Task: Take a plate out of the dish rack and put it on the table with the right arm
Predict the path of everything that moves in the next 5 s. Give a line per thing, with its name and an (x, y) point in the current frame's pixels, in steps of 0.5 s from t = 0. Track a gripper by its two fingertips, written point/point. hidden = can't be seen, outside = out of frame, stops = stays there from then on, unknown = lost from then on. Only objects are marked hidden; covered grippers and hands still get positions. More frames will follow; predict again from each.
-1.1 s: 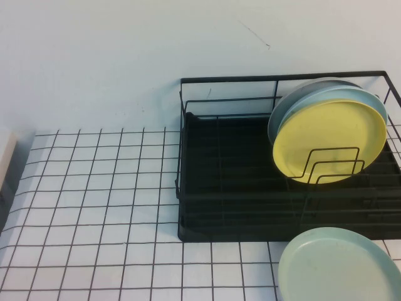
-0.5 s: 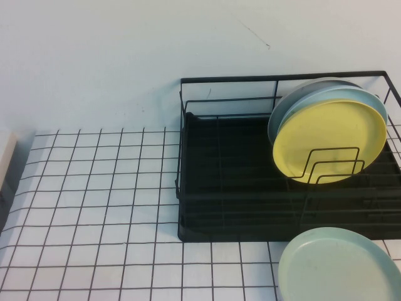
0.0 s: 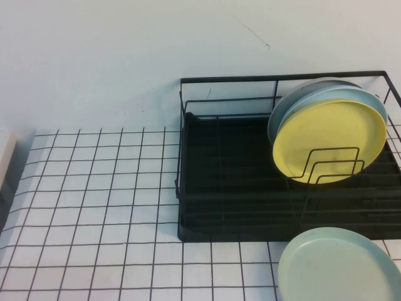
yellow plate: (330, 141) (330, 141) (330, 141) (330, 141) (330, 141) (330, 141) (330, 141) (330, 141) (330, 141) (328, 142) (327, 125)
right gripper: outside outside outside outside outside outside outside outside (355, 130)/(366, 118) (357, 124)/(363, 118) (364, 101)/(368, 98)

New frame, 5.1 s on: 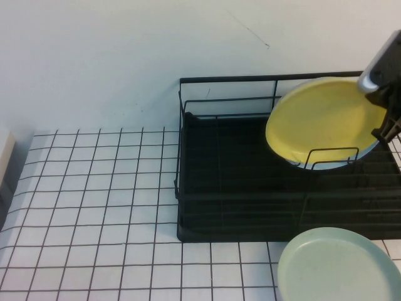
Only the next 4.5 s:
yellow plate: (327, 120) (335, 83) (358, 247) (348, 261) (340, 272) stops

